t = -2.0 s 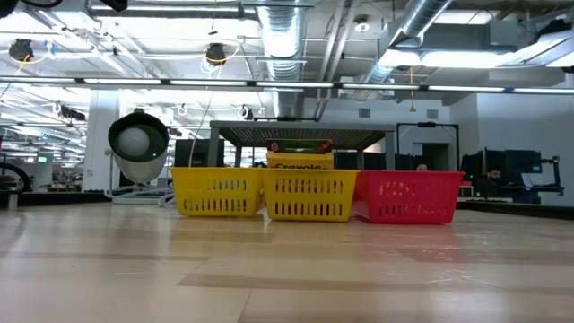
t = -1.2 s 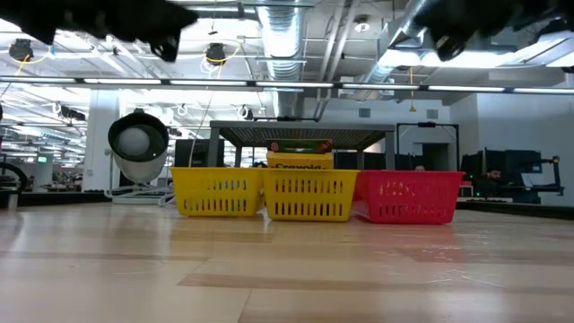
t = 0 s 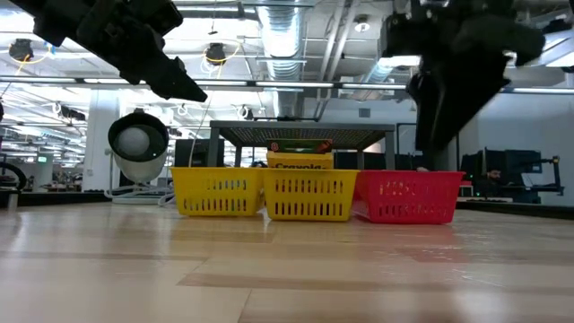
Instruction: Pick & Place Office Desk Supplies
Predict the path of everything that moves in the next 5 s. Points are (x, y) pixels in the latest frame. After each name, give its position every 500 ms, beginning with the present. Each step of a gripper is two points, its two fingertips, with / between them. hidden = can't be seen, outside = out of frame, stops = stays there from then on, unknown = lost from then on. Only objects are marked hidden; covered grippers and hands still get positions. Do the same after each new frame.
red plastic basket: (406, 196) (406, 196) (406, 196) (407, 195) (409, 195) (419, 184) (429, 152) (424, 113) (412, 81) (378, 82) (359, 93)
robot's right gripper: (430, 148)/(416, 149) (445, 197)/(430, 187) (451, 195)/(439, 186) (447, 191)/(443, 189) (446, 190)/(445, 190) (464, 191)/(464, 191) (477, 135)/(477, 135) (486, 86)/(486, 86) (452, 66)/(452, 66) (410, 67)/(410, 67) (383, 82)/(383, 82)

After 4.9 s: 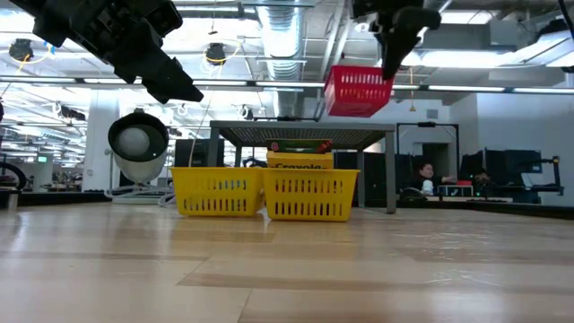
red plastic basket: (359, 91) (359, 100) (361, 105) stops
robot's left gripper: (201, 99)/(191, 87) (201, 99)/(191, 87) (201, 99)/(191, 87) (201, 99)/(191, 87) (201, 99)/(191, 87) (201, 99)/(191, 87) (201, 99)/(191, 87) (201, 99)/(191, 87) (199, 99)/(187, 87) (199, 122)/(184, 113) (190, 115)/(174, 104)
robot's right gripper: (386, 79)/(386, 79) (384, 89)/(384, 89) (385, 96)/(385, 96) (383, 98)/(383, 98) (384, 99)/(383, 98) (384, 99)/(381, 98) (382, 99)/(378, 96) (383, 79)/(378, 77) outside outside outside/(362, 9)

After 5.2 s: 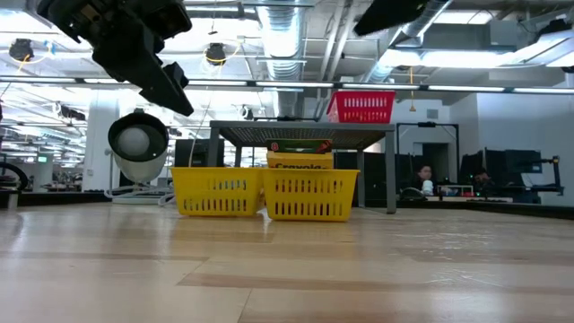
yellow plastic basket: (309, 195) (309, 195) (309, 195) (309, 195) (311, 195) (315, 195) (315, 184) (309, 146) (304, 114) (301, 94) (298, 74)
yellow Crayola box: (300, 174) (300, 174) (300, 174) (300, 174) (302, 174) (305, 173) (305, 161) (300, 122) (296, 91) (294, 74) (291, 57)
robot's right gripper: (365, 20)/(357, 31) (357, 121)/(347, 120) (351, 157)/(344, 151) (348, 169)/(342, 163) (343, 189)/(337, 183) (341, 191)/(339, 188) (346, 187)/(346, 187) (333, 124)/(333, 124) (334, 76)/(334, 77) (321, 36)/(321, 36) (317, 62)/(317, 62)

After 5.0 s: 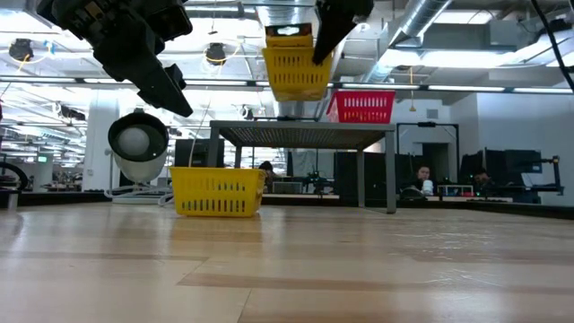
yellow plastic basket: (298, 74) (296, 86) (297, 95) (297, 102) stops
yellow Crayola box: (291, 57) (290, 71) (290, 81) (290, 89) stops
robot's left gripper: (189, 115)/(176, 102) (189, 115)/(176, 102) (189, 115)/(176, 102) (189, 115)/(176, 102) (189, 115)/(176, 102) (189, 115)/(176, 102) (189, 115)/(176, 102) (189, 116)/(175, 102) (188, 118)/(174, 107) (209, 157)/(198, 156) (204, 174)/(194, 175)
robot's right gripper: (317, 62)/(317, 62) (313, 77)/(313, 77) (314, 83)/(314, 83) (312, 93)/(312, 92) (313, 100)/(312, 100) (317, 102)/(316, 100) (320, 85)/(319, 82) (309, 4)/(308, 9) outside outside outside

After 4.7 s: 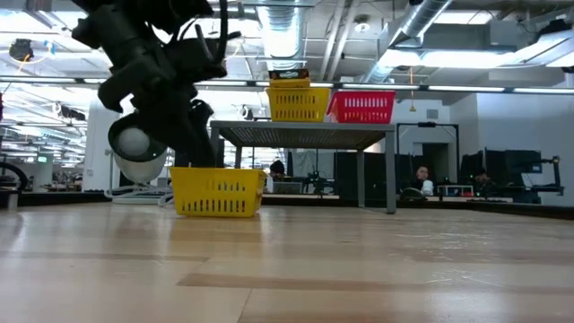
yellow plastic basket: (218, 192) (218, 192) (217, 192) (217, 187) (215, 162) (199, 133) (208, 108) (215, 97) (221, 86) (226, 79) (232, 88)
robot's left gripper: (215, 164)/(206, 165) (202, 175)/(192, 176) (200, 185)/(192, 187) (199, 190)/(195, 191) (193, 140)/(193, 140) (173, 111)/(173, 111) (185, 88)/(185, 88) (193, 63)/(193, 63) (205, 71)/(205, 71) (211, 64)/(211, 64) (219, 74)/(219, 74)

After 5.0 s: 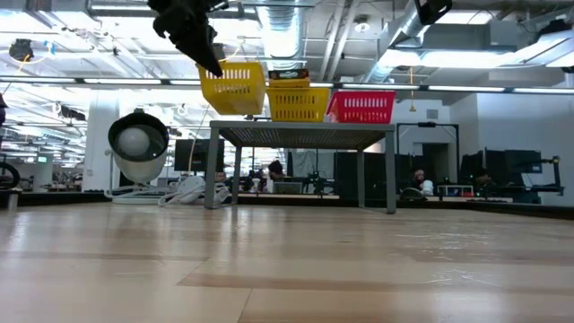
yellow plastic basket: (232, 88) (241, 100) stops
robot's left gripper: (219, 74)/(219, 74) (229, 91)/(229, 91) (230, 93)/(230, 93) (232, 92)/(231, 93) (236, 89)/(234, 89) (229, 37)/(227, 34) outside outside outside outside (158, 18)/(158, 18)
robot's right gripper: outside outside outside outside outside outside outside outside outside (506, 4)/(506, 4) (480, 34)/(480, 34)

